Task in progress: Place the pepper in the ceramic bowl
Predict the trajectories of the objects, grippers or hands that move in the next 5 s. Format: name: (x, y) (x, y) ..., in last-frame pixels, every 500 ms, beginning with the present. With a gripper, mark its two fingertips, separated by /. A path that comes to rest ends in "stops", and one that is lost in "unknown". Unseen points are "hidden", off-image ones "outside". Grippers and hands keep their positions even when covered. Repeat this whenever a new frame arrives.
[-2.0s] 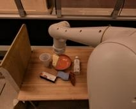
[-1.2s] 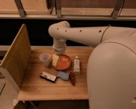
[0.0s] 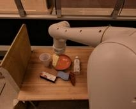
robot's right gripper: (55, 66)/(62, 55) (55, 64)/(63, 54) (61, 62)/(73, 55) (62, 62)/(74, 55) (68, 70)/(82, 65) (70, 72)/(84, 68) (67, 75)/(80, 70) (68, 79)/(82, 77) (68, 81)/(81, 80) (67, 80)/(79, 79) (67, 80)/(80, 79)

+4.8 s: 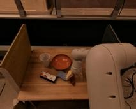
dark red pepper: (72, 79) (72, 79) (72, 79) (72, 79) (72, 79) (73, 79) (73, 79) (73, 79) (76, 79) (76, 78) (72, 76)
robot's right gripper: (67, 80)/(80, 79) (67, 80)/(80, 78) (68, 79)/(81, 76) (69, 80)/(82, 77) (70, 79)/(83, 77) (71, 79)/(83, 77) (72, 78)/(85, 76) (72, 81)/(84, 79) (73, 82)/(82, 80) (75, 81)/(76, 81) (71, 79)/(72, 79)

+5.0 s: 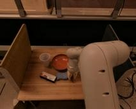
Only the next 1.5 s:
dark red pepper: (72, 76) (67, 66) hidden hidden
red ceramic bowl: (62, 62) (59, 59) stops
robot's right gripper: (71, 79)/(72, 79) (67, 69)/(68, 69) (64, 66)/(64, 66) (62, 67)/(65, 65)

